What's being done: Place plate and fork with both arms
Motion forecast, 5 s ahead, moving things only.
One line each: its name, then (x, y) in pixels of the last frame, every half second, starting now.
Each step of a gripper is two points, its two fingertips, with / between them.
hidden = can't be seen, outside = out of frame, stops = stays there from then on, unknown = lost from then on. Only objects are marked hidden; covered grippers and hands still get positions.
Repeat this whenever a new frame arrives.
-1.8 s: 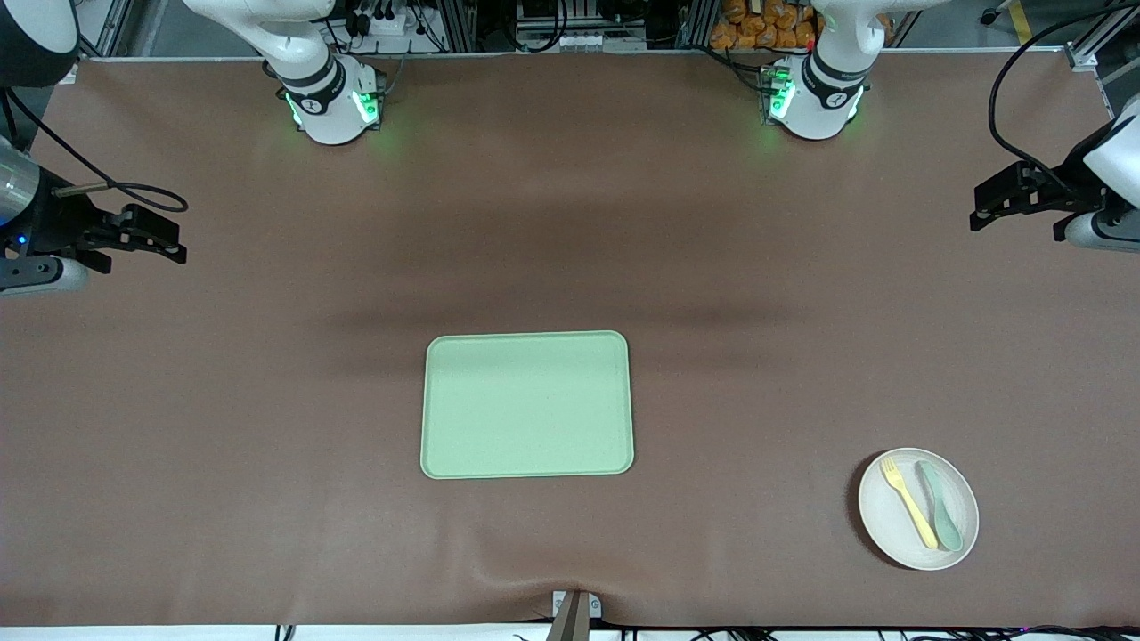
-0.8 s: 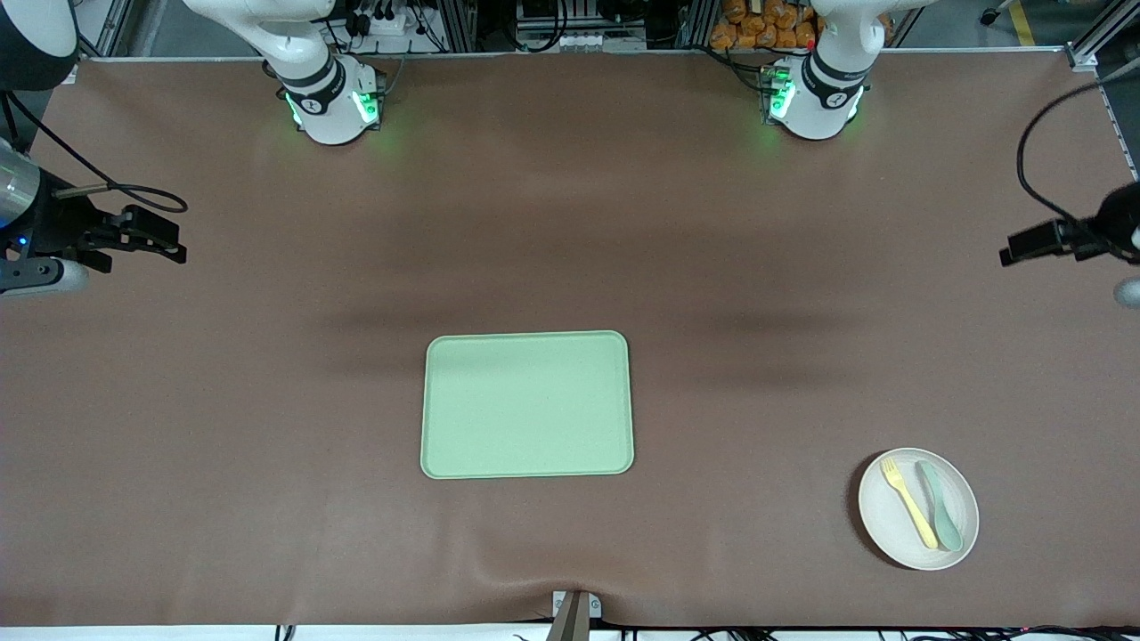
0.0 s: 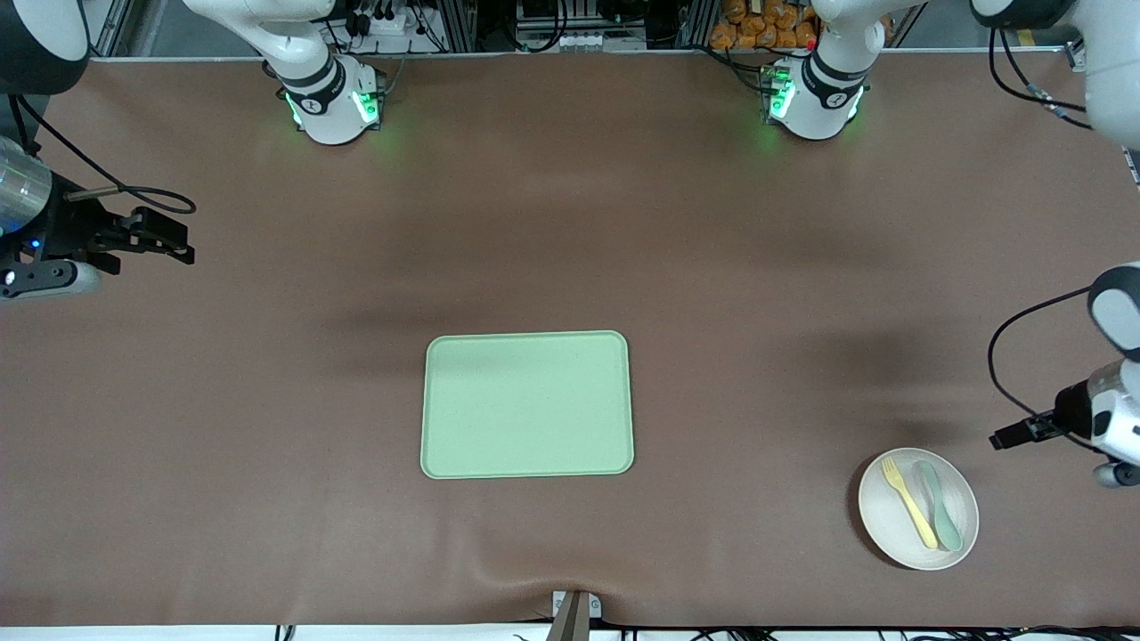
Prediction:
round beige plate: (917, 507) (917, 507) (917, 507) (917, 503) (917, 499) (917, 495) (925, 508) (925, 517) (896, 501) (822, 481) (704, 465)
yellow fork: (908, 504) (908, 504) (908, 504) (909, 499) (910, 495) (910, 490) (916, 501) (908, 515) (873, 503) (800, 483) (685, 467)
pale green spoon: (939, 506) (939, 506) (939, 506) (939, 505) (939, 503) (939, 502) (947, 514) (949, 520) (921, 505) (846, 485) (728, 470)
robot's left gripper: (996, 444)/(1044, 429) (960, 471)/(1002, 456) (958, 480)/(998, 465) (958, 482)/(998, 467) (953, 485)/(993, 470) (958, 489)/(979, 479) (973, 495)/(977, 493) (980, 504)/(982, 503) (968, 478)/(970, 476) (878, 464)/(880, 463) (748, 441)/(750, 440)
robot's right gripper: (122, 266)/(190, 257) (123, 266)/(191, 257) (124, 266)/(191, 257) (131, 264)/(198, 254) (131, 263)/(198, 253) (131, 263)/(198, 253) (133, 263)/(200, 252) (135, 263)/(203, 251) (136, 263)/(203, 251) (138, 264)/(205, 252) (144, 273)/(210, 261)

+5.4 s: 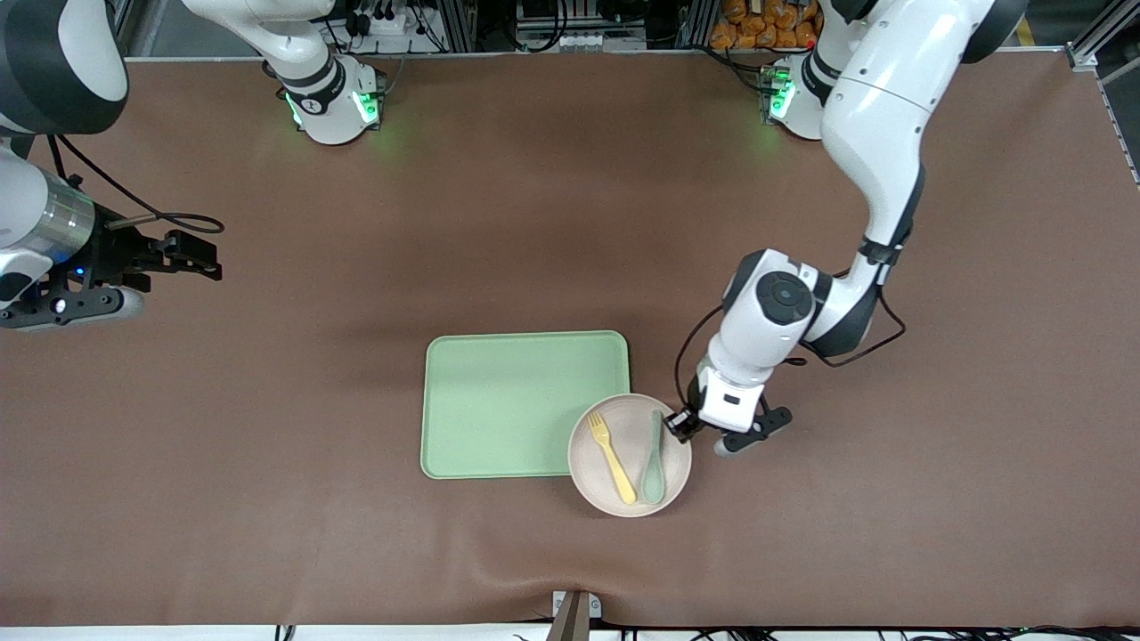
round beige plate: (629, 454) (599, 433) (570, 412) (559, 404) stops
yellow fork: (611, 458) (583, 436) (555, 414) (543, 406) stops
pale green spoon: (654, 459) (623, 438) (593, 418) (581, 409) (572, 423) stops
robot's left gripper: (682, 436)/(684, 435) (624, 414)/(626, 413) (599, 380)/(601, 379) (605, 384)/(607, 382) (592, 390)/(621, 373) (616, 403)/(658, 380) (690, 387)/(740, 363) (767, 307)/(830, 289) (865, 223)/(939, 218) (954, 190)/(1031, 186) (970, 217)/(1046, 210)
robot's right gripper: (151, 284)/(216, 273) (147, 296)/(213, 288) (164, 307)/(228, 300) (225, 323)/(286, 320) (257, 339)/(317, 338) (356, 347)/(413, 349) (448, 360)/(499, 365) (485, 386)/(529, 391) (516, 392)/(551, 397) (523, 398)/(552, 402) (532, 392)/(556, 395)

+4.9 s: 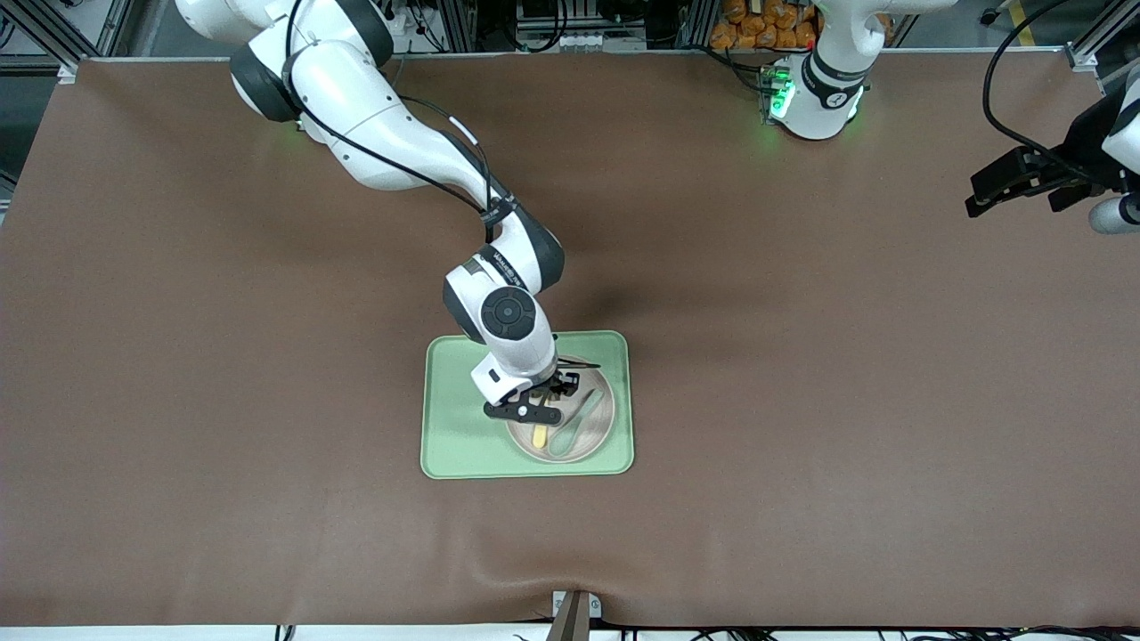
yellow fork: (543, 406) (542, 406) (538, 409) (515, 416) (478, 425) (469, 419) stops
robot's left gripper: (970, 212)/(1047, 206) (966, 222)/(1043, 221) (962, 220)/(1040, 224) (953, 219)/(1034, 224) (956, 220)/(1037, 225) (961, 228)/(1040, 232) (956, 231)/(1035, 235) (946, 236)/(1022, 241) stops
robot's right gripper: (532, 392)/(556, 395) (539, 395)/(546, 396) (538, 399)/(545, 400) (503, 413)/(510, 414) (467, 419)/(475, 419) (465, 409)/(472, 409) (460, 401)/(476, 401) (437, 404)/(485, 405) (382, 409)/(434, 411) (310, 399)/(366, 403) (246, 362)/(307, 366)

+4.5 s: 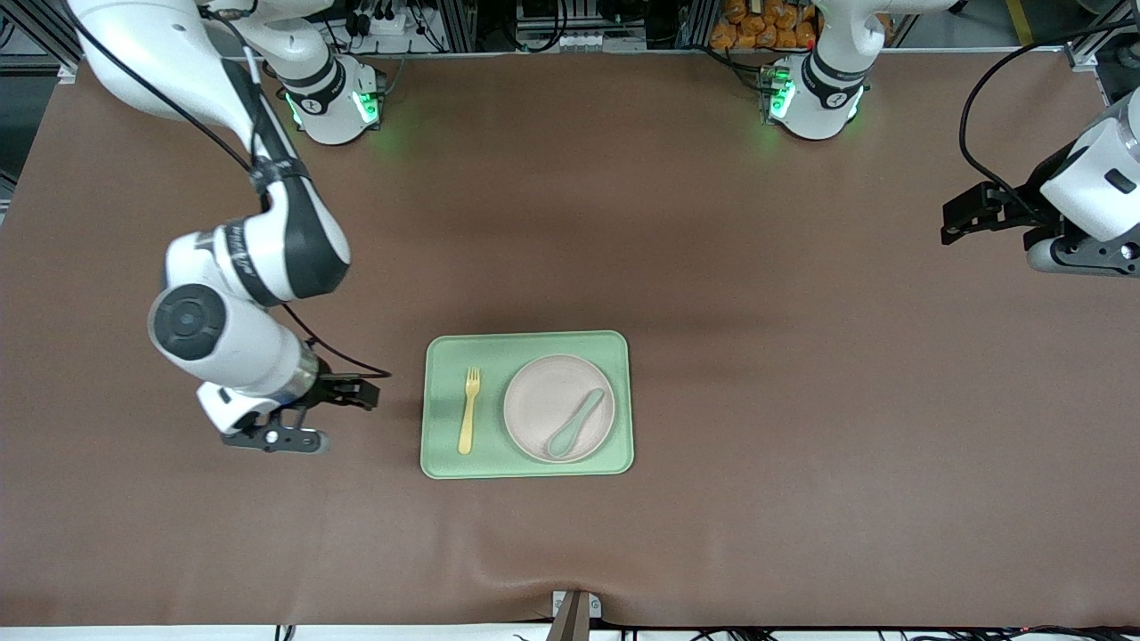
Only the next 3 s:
robot's right gripper: (311, 399)/(366, 403) (247, 363)/(307, 366) (175, 284)/(242, 284) (132, 263)/(203, 265) (72, 262)/(147, 263) stops

